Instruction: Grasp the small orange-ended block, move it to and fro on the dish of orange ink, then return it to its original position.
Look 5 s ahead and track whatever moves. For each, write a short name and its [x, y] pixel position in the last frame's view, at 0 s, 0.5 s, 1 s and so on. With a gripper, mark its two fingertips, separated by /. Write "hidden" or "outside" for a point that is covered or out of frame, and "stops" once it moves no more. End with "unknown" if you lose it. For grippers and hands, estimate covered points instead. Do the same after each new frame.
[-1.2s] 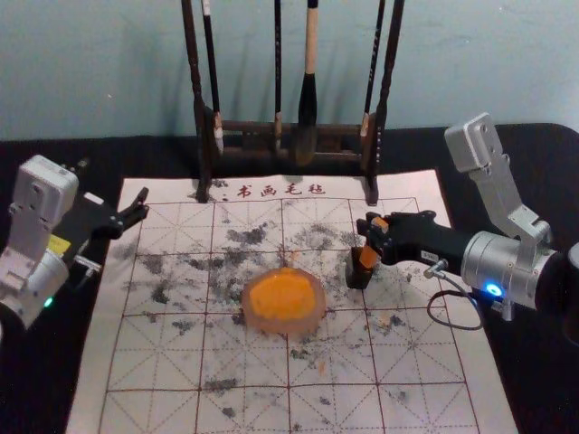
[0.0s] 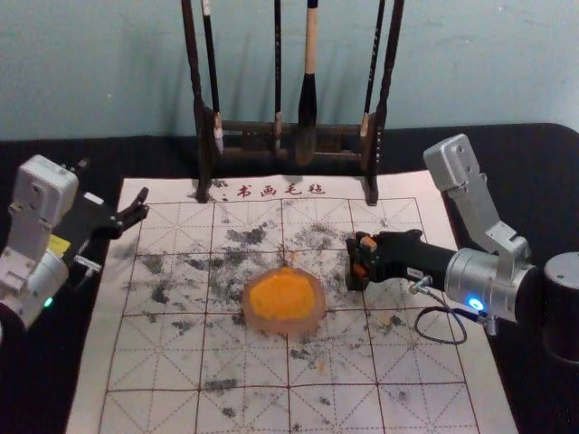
robot's right gripper: [351, 240]/[357, 236] [349, 239]/[355, 235] [346, 241]/[352, 237] [348, 244]/[354, 239] [346, 245]/[355, 237] [335, 251]/[363, 230] [333, 231]/[375, 201] [383, 185]/[434, 160] [390, 215]/[440, 191] stops

